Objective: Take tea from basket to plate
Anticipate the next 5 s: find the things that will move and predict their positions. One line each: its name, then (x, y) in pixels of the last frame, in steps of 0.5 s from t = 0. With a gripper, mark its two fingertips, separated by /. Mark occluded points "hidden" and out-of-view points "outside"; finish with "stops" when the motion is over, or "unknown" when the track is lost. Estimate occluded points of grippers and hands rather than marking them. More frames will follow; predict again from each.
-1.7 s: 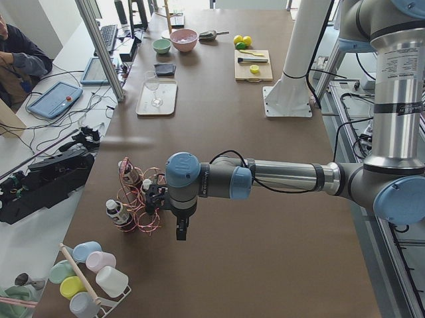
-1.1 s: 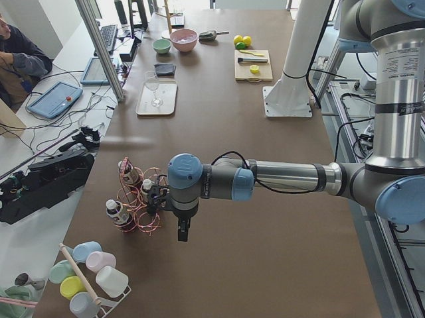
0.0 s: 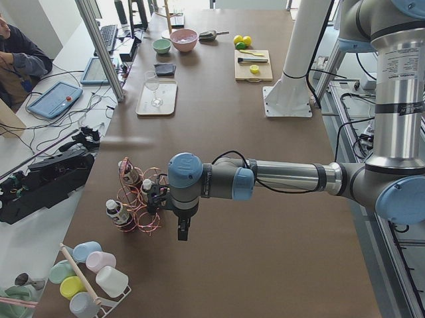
robot's left gripper: (184, 235)/(187, 210) (184, 234)/(187, 209) (179, 225)/(190, 203) (155, 204)/(175, 187) (136, 180)/(162, 171) (114, 159)/(142, 156) (106, 158)/(134, 155) (105, 164)/(132, 162) (111, 169)/(136, 168) (115, 172)/(137, 172) (122, 172)/(129, 172)

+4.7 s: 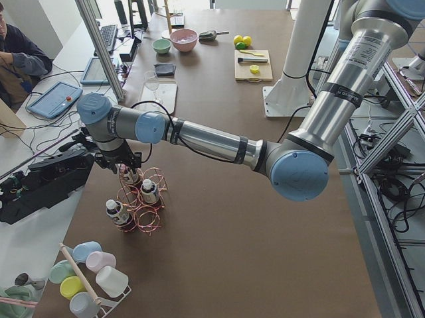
copper wire basket: (141, 199) (144, 187) (146, 175) (157, 155) (172, 131) (186, 110) (196, 101) (207, 91) (211, 88) stops
tea bottle with white cap: (130, 175) (132, 164) (135, 154) (145, 136) (161, 114) (175, 96) (186, 87) (198, 78) (203, 74) stops
tea bottle with white cap: (120, 215) (124, 204) (127, 192) (140, 172) (157, 146) (173, 123) (185, 112) (196, 100) (202, 96) stops
tea bottle with white cap: (151, 194) (153, 182) (154, 171) (164, 151) (179, 128) (193, 108) (203, 98) (213, 88) (218, 84) stops
robot's left gripper: (118, 172)/(134, 172) (121, 170)/(127, 170) (123, 154)/(129, 154) (135, 119)/(142, 119) (157, 93)/(162, 94) (175, 75)/(180, 75) (194, 64)/(198, 64) (204, 57)/(208, 57) (207, 58)/(212, 58) stops
robot's right gripper: (214, 2)/outside (214, 2)/outside (214, 2)/outside (214, 2)/outside (213, 2)/outside (213, 2)/outside (213, 2)/outside (212, 7)/(212, 1) (199, 12)/(198, 6) (185, 20)/(181, 15) (190, 41)/(183, 37)

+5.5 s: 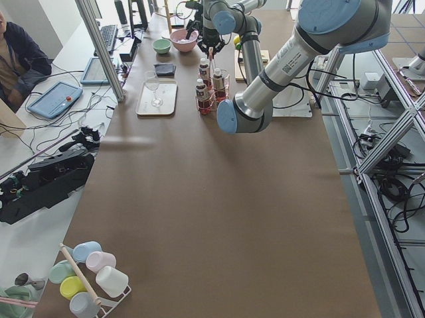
tea bottle with white cap: (205, 74) (205, 74) (205, 74) (205, 74) (205, 74) (205, 74) (202, 68) (200, 62) (188, 52) (172, 40) (165, 53)
robot's right gripper: (196, 42)/(187, 39) (202, 47)/(192, 44) (208, 56)/(197, 51) (211, 62)/(200, 57) (210, 63)/(199, 58) (207, 64)/(197, 59) (202, 63)/(198, 60) (197, 48)/(193, 46) (186, 26)/(182, 24) (167, 22)/(164, 20) (152, 39)/(149, 37)

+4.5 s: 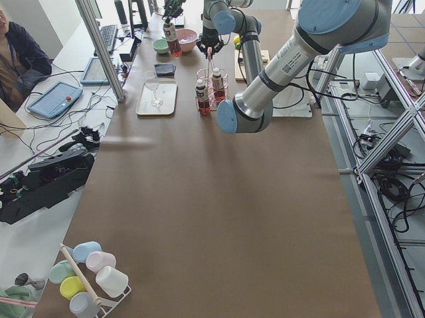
copper wire basket: (212, 89) (212, 89) (212, 89) (211, 88) (208, 85) (198, 86) (183, 94) (168, 113) (156, 144) (144, 177) (136, 203)
tea bottle with white cap: (172, 39) (166, 52) (159, 65) (156, 74) stops
tea bottle with white cap: (203, 97) (203, 97) (203, 97) (202, 96) (199, 95) (189, 97) (171, 106) (153, 127) (139, 160) (125, 194) (116, 221)
tea bottle with white cap: (218, 85) (218, 85) (218, 85) (217, 84) (214, 82) (205, 84) (190, 92) (175, 112) (163, 142) (151, 174) (143, 198)
robot's left gripper: (206, 59)/(211, 59) (206, 59)/(211, 59) (206, 59)/(210, 59) (206, 59)/(210, 59) (205, 57)/(209, 58) (193, 54)/(198, 55) (175, 61)/(180, 61) (147, 87)/(153, 88) (131, 133)/(138, 133) (122, 166)/(128, 166) (114, 180)/(120, 181)
robot's right gripper: (168, 22)/(165, 19) (152, 38)/(150, 36) (151, 56)/(149, 53) (151, 61)/(149, 58) (152, 62)/(150, 59) (154, 63)/(149, 56) (154, 57)/(149, 50) (160, 32)/(157, 25) (181, 19)/(181, 12) (194, 11)/(194, 3) (205, 6)/outside

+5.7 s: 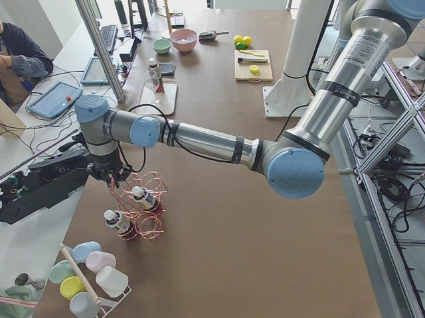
robot's left gripper: (112, 186)/(118, 187) (112, 183)/(118, 184) (107, 179)/(126, 178) (118, 173)/(145, 165) (155, 192)/(172, 174) (179, 212)/(187, 189) (187, 230)/(190, 206) (192, 234)/(192, 210) stops

